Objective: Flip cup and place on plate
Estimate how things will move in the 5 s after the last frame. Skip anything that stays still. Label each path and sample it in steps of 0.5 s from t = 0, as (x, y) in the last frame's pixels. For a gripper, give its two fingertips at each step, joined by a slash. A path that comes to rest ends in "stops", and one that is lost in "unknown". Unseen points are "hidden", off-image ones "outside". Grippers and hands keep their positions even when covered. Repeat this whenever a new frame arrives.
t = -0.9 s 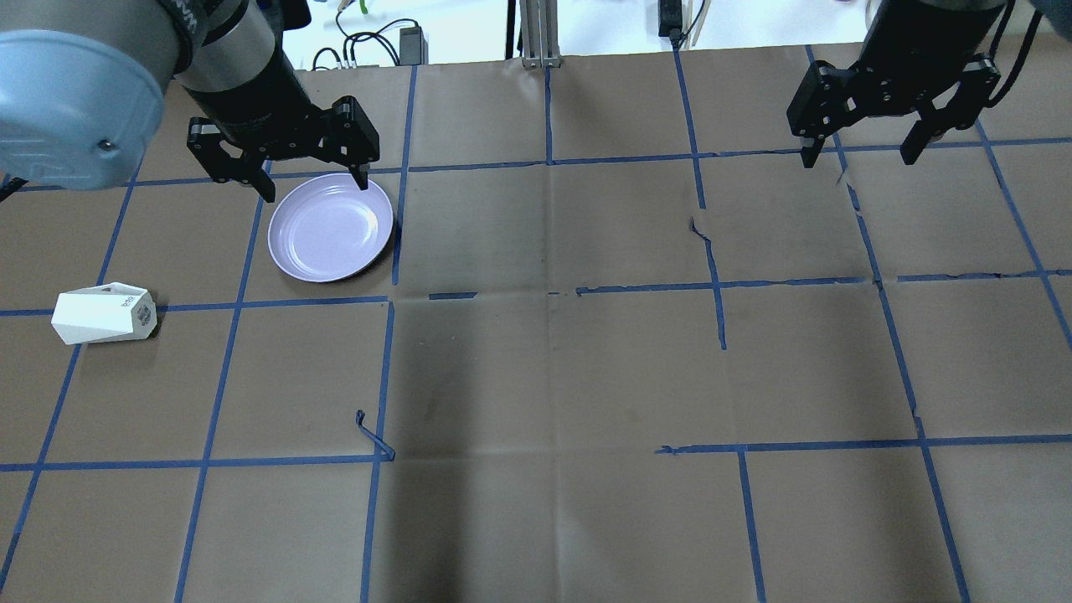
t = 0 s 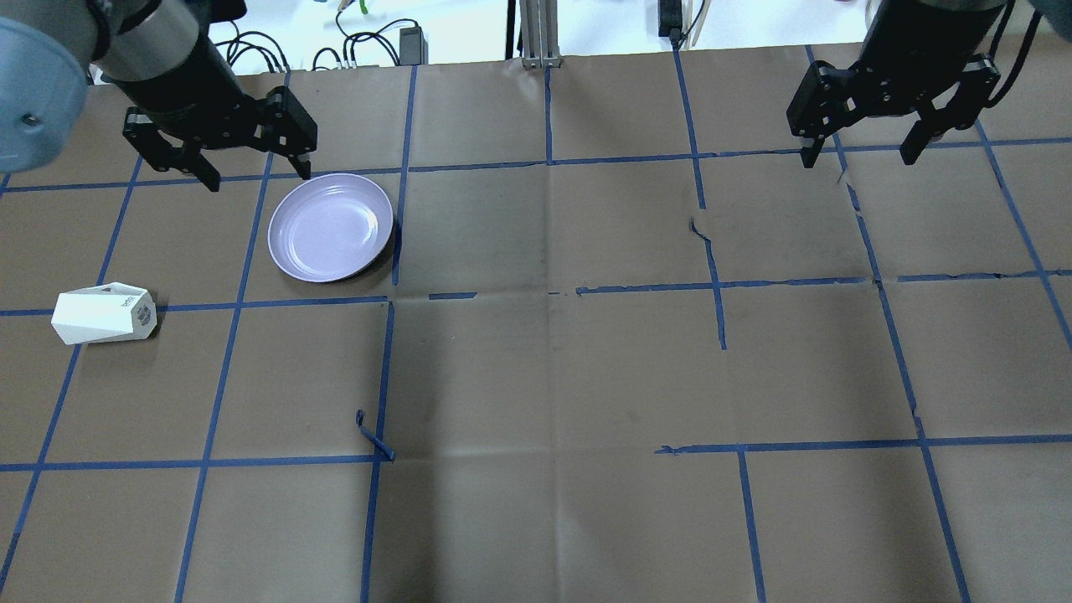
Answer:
white faceted cup: (104, 313) (104, 313) (104, 313) (104, 313) (104, 313) (104, 313) (104, 313) (95, 307) (68, 290) (40, 272) (27, 217)
robot's left gripper: (228, 184)/(311, 173) (23, 192)/(100, 187) outside outside outside (55, 324)/(39, 304) (88, 323)/(66, 306) (93, 314)/(77, 302) (78, 300)/(76, 298) (16, 265)/(13, 262) outside

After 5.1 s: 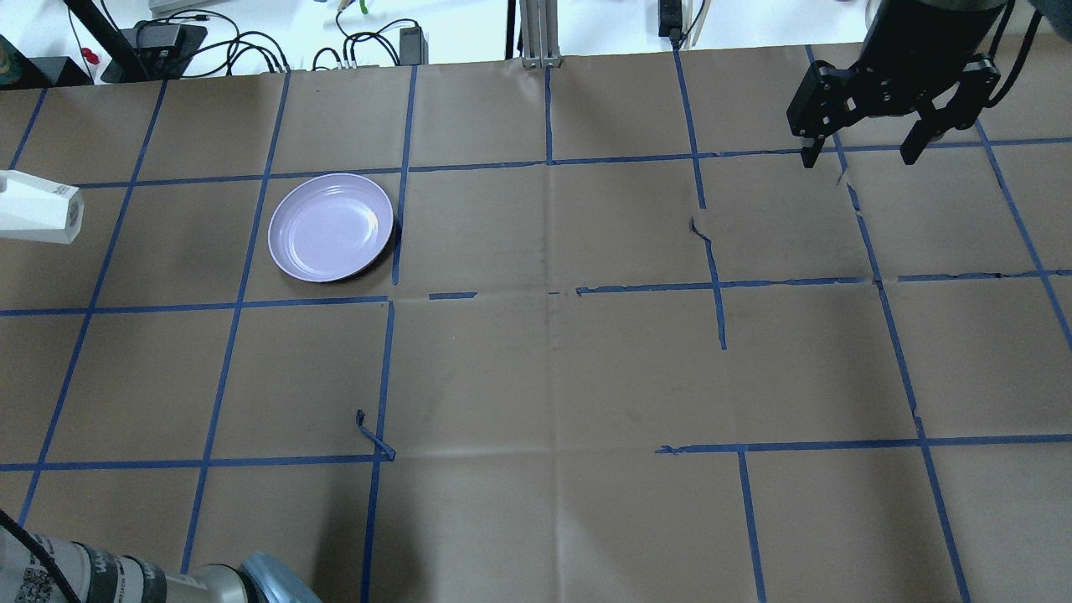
white faceted cup: (25, 206) (102, 153) (202, 124) (267, 172) (311, 217) (322, 219) stops
robot's left gripper: outside (108, 137)/(113, 135) (223, 104)/(230, 105) (288, 154)/(294, 154) (325, 212)/(331, 212) (337, 210)/(342, 210) (328, 213)/(353, 214) (286, 195)/(350, 197) (246, 190)/(323, 190) (261, 211)/(345, 210) (277, 214)/(361, 213)

